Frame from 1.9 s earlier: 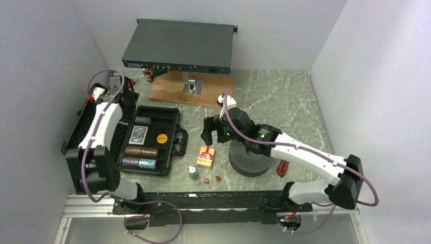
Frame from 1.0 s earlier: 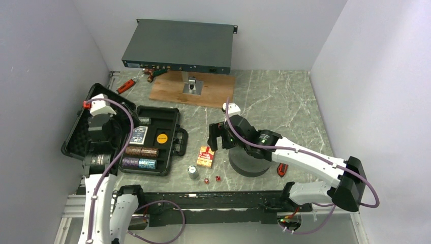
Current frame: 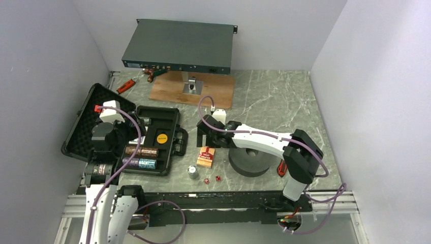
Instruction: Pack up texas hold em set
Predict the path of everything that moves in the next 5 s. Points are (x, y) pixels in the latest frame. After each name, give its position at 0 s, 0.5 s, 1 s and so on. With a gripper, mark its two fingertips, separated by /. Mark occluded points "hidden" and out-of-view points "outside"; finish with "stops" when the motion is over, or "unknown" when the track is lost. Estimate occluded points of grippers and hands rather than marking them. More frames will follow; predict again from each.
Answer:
red and yellow card box: (206, 156) (206, 156) (206, 156) (206, 156) (206, 156) (205, 156) (205, 152) (210, 143) (212, 134) (209, 128) (201, 126)
robot's left gripper: (122, 124)/(142, 119) (123, 124)/(144, 121) (126, 126)/(147, 123) (126, 126)/(148, 123) (126, 126)/(148, 123) (126, 126)/(148, 123) (131, 125)/(152, 124) (144, 121)/(164, 125) (161, 119)/(177, 129) (177, 124)/(184, 138) (182, 125)/(184, 143)
robot's right gripper: (201, 143)/(220, 144) (200, 146)/(219, 147) (201, 150)/(220, 152) (200, 151)/(218, 152) (200, 150)/(216, 152) (200, 151)/(214, 152) (199, 147)/(213, 146) (203, 137)/(216, 135) (208, 125)/(219, 122) (203, 123)/(212, 118) (197, 122)/(202, 114)

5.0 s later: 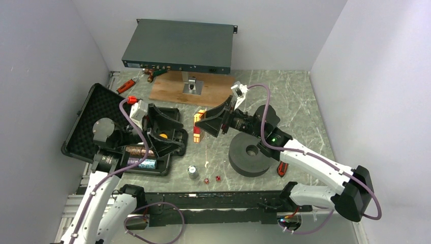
red and yellow card box: (200, 126) (196, 129) (190, 132) (187, 133) (186, 133) (186, 135) (185, 132) (175, 120) (163, 120) (161, 124) (160, 127)
robot's left gripper: (182, 125)/(184, 144) (184, 122)/(186, 139) (187, 125)/(187, 142) (187, 126)/(185, 144) (190, 128)/(188, 144) (190, 130)/(189, 142) (187, 128)/(190, 137) (172, 120)/(182, 120) (155, 121)/(169, 122) (155, 122)/(168, 125) (156, 123)/(169, 127)
robot's right gripper: (196, 122)/(201, 114) (193, 126)/(195, 116) (187, 130)/(189, 119) (185, 130)/(186, 119) (183, 131)/(185, 120) (182, 133)/(184, 121) (196, 116)/(204, 102) (200, 111)/(215, 105) (203, 113)/(220, 109) (217, 121)/(236, 117) (216, 125)/(235, 121)

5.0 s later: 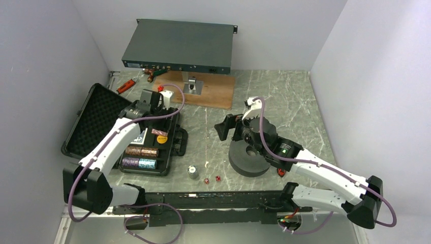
red and yellow card box: (160, 127) (161, 131) (161, 132) (162, 135) stops
robot's left gripper: (156, 123)/(169, 127) (157, 128)/(169, 132) (156, 129)/(168, 133) (158, 133)/(170, 136) (157, 133)/(169, 137) (157, 134)/(169, 137) (157, 135)/(170, 138) (156, 136)/(169, 139) (152, 139)/(170, 144) (158, 126)/(166, 127) (162, 126)/(162, 126)
robot's right gripper: (216, 125)/(234, 121) (215, 129)/(234, 125) (217, 130)/(236, 126) (213, 130)/(232, 126) (211, 130)/(229, 126) (210, 130)/(228, 127) (210, 131)/(228, 127) (210, 131)/(228, 127) (210, 132)/(227, 129) (211, 134)/(229, 130) (214, 133)/(232, 130)

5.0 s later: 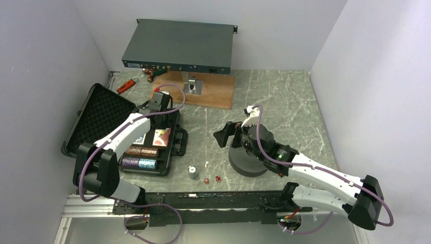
robot's left gripper: (162, 126)/(162, 126) (163, 124)/(163, 124) (163, 125)/(163, 125) (162, 126)/(162, 126) (158, 132)/(158, 132) (160, 136)/(160, 136) (146, 129)/(162, 128) (131, 130)/(153, 130) (128, 129)/(151, 129) stops
robot's right gripper: (214, 133)/(232, 130) (215, 134)/(233, 131) (216, 134)/(234, 131) (216, 134)/(234, 131) (216, 135)/(234, 131) (216, 135)/(234, 132) (217, 136)/(235, 133) (211, 141)/(229, 137) (196, 154)/(211, 145) (187, 164)/(202, 152) (187, 169)/(202, 156)

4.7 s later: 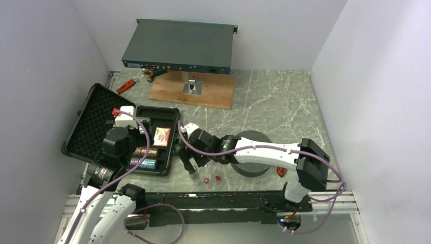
robot's left gripper: (127, 128)/(150, 127) (127, 128)/(150, 127) (127, 128)/(150, 127) (127, 128)/(150, 127) (126, 128)/(149, 127) (126, 128)/(149, 127) (126, 128)/(149, 128) (126, 129)/(149, 128) (127, 128)/(150, 128) (139, 127)/(159, 132) (167, 129)/(179, 145)
robot's right gripper: (186, 167)/(201, 155) (187, 170)/(203, 157) (188, 172)/(203, 158) (186, 175)/(199, 162) (189, 173)/(196, 166) (190, 172)/(196, 166) (190, 167)/(196, 160) (189, 168)/(199, 158) (192, 167)/(198, 160) (197, 157)/(203, 151) (204, 153)/(210, 148)

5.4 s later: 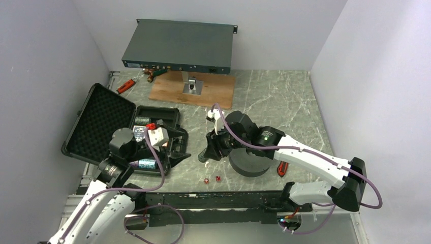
grey poker chip stack: (204, 156) (203, 154) (199, 150) (195, 146) (194, 146) (193, 145) (191, 141) (189, 137) hidden (166, 125) (166, 125)
robot's left gripper: (185, 134)/(191, 154) (196, 138)/(200, 158) (196, 135)/(202, 153) (196, 136)/(202, 151) (196, 139)/(201, 151) (197, 142)/(199, 148) (192, 143)/(196, 150) (182, 134)/(189, 138) (171, 119)/(178, 116) (165, 124)/(170, 118) (166, 126)/(170, 119)
robot's right gripper: (205, 155)/(210, 149) (204, 155)/(209, 149) (198, 147)/(204, 141) (196, 146)/(201, 141) (194, 145)/(200, 140) (194, 145)/(200, 140) (193, 134)/(209, 124) (215, 129)/(234, 124) (217, 134)/(236, 130) (220, 137)/(239, 133) (222, 140)/(241, 136)

